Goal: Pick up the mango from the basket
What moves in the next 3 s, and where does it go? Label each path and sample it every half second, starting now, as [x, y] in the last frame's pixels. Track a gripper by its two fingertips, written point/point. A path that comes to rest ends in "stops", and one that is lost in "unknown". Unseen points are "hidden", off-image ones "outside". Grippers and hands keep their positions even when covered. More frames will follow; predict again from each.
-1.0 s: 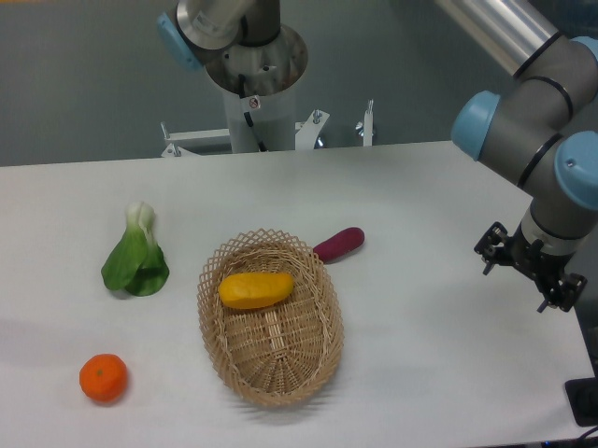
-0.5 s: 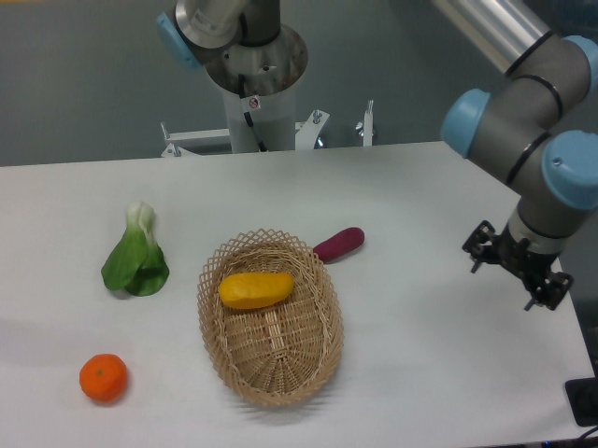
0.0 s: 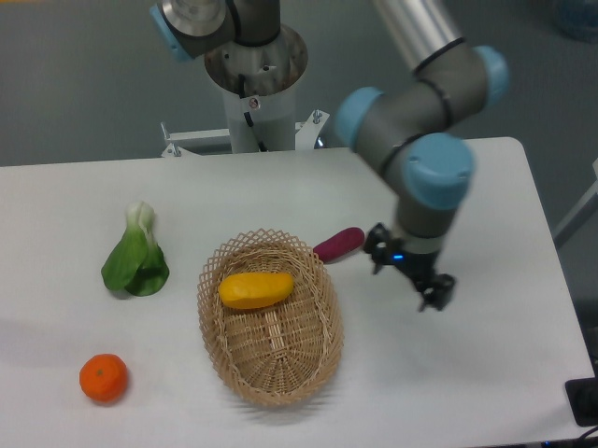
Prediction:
yellow mango: [256, 290] [255, 291] [254, 292] [252, 293] [302, 297] [352, 301] [429, 310]
gripper: [420, 305]/[376, 270] [321, 304]/[290, 267] [288, 299]/[261, 261] [279, 294]/[272, 283] [292, 290]/[289, 286] [366, 292]/[359, 287] [454, 306]/[446, 301]

